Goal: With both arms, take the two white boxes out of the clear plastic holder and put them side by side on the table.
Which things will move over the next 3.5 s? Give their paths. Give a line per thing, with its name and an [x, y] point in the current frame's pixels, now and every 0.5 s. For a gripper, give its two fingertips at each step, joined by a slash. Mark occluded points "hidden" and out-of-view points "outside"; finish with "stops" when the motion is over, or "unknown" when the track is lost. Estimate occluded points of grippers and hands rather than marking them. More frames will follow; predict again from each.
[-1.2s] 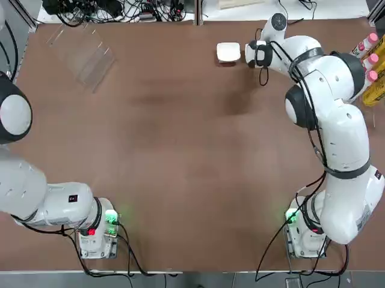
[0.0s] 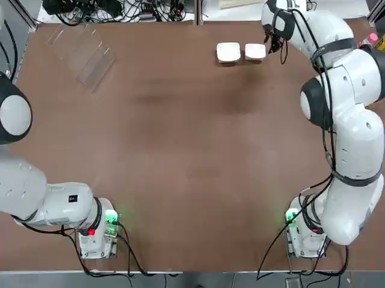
right gripper: [264, 42]/[269, 54] [271, 40]/[286, 51] [277, 40]/[294, 47] [285, 33]/[302, 40] [292, 26]/[310, 32] [301, 14]/[320, 21] [317, 3]/[336, 8] [328, 0]/[347, 3]

